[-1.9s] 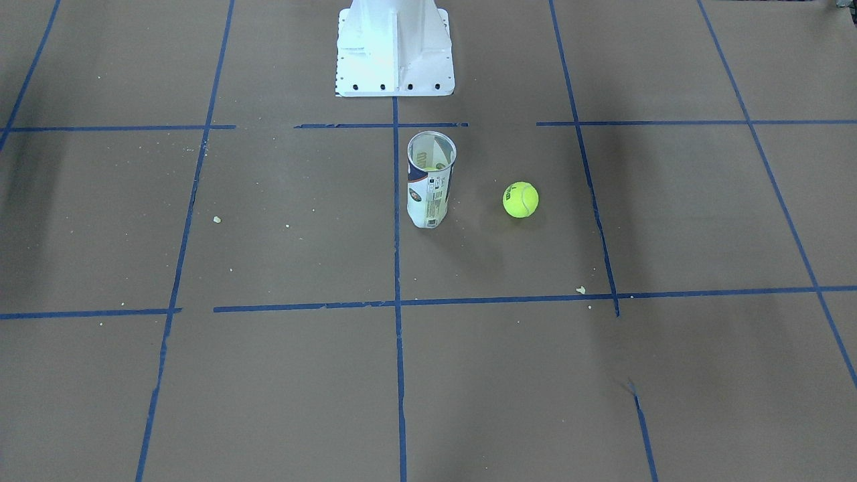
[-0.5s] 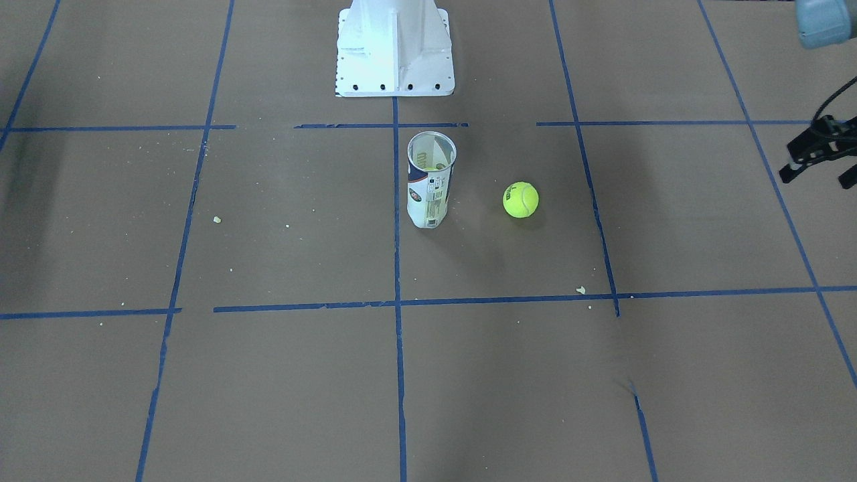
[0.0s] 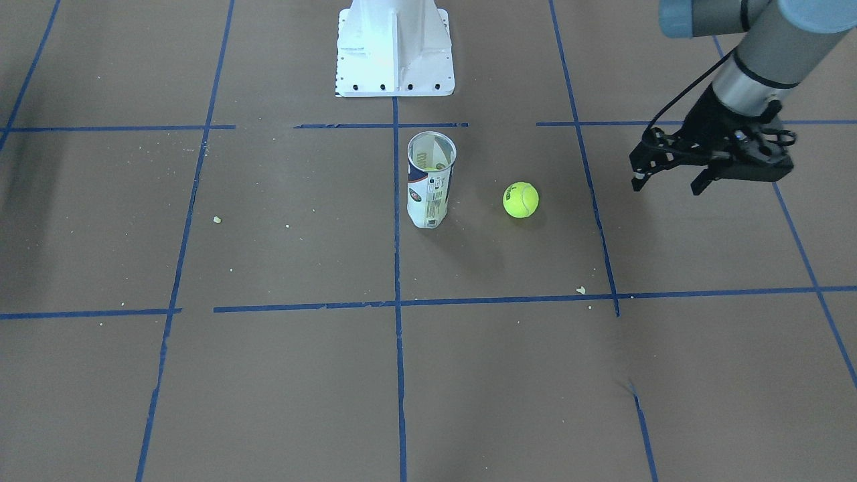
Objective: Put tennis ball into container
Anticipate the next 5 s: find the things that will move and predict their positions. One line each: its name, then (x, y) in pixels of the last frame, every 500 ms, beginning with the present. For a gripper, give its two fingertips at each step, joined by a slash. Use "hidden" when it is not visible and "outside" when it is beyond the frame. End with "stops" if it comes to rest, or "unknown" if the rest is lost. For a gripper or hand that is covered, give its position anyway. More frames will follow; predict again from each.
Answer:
robot's left gripper: (687, 191)/(633, 188) (613, 191)/(562, 187) (570, 182)/(524, 183) (556, 191)/(511, 193) (552, 200)/(509, 201) (547, 197)/(504, 198) (542, 195)/(500, 196) (540, 197)/(498, 197) (540, 199)/(498, 199) stops

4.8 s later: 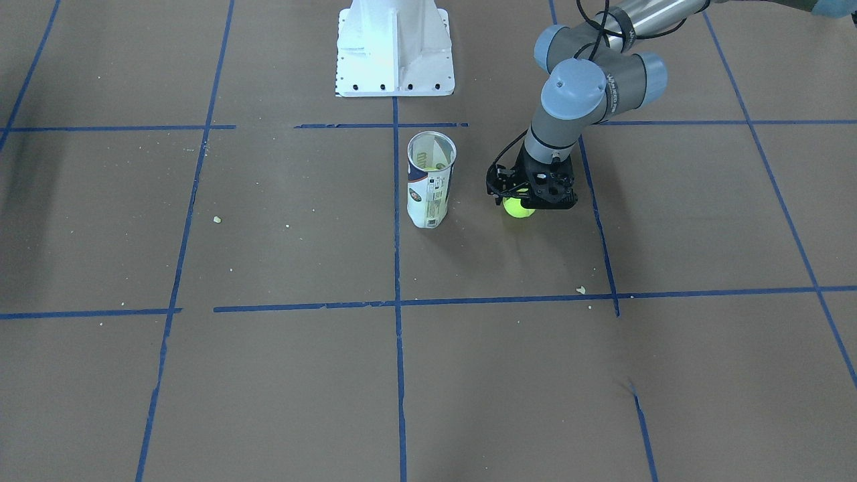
yellow tennis ball: (521, 199) (530, 186) (539, 173) (525, 160) (491, 147) (456, 134) (444, 139) (437, 148) (430, 157) stops
robot's left gripper: (543, 202)/(500, 203) (536, 205)/(506, 205) (553, 190)/(520, 190) (562, 146)/(523, 148) (517, 126)/(477, 131) (465, 135)/(427, 139) (456, 143)/(418, 148) (456, 150)/(418, 154) (466, 142)/(410, 148) (480, 134)/(423, 134) (603, 189)/(543, 181)

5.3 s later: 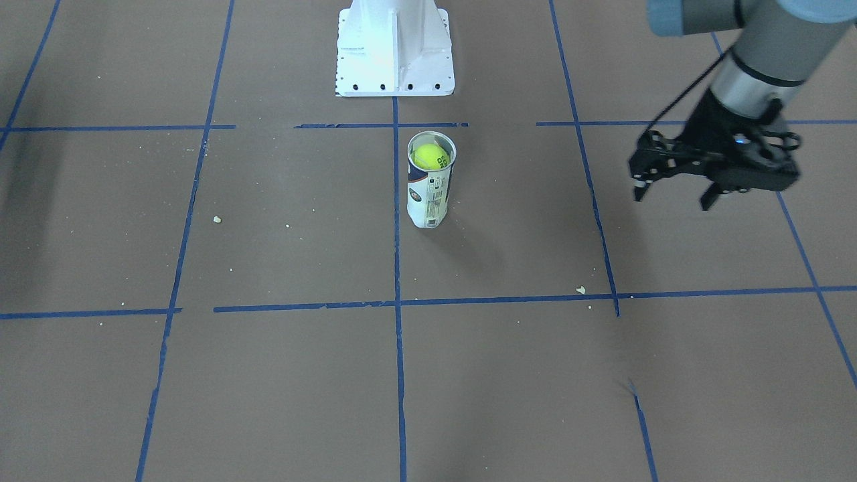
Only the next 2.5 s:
robot's left gripper: (750, 208)/(688, 202) outside/(831, 180) outside outside outside outside

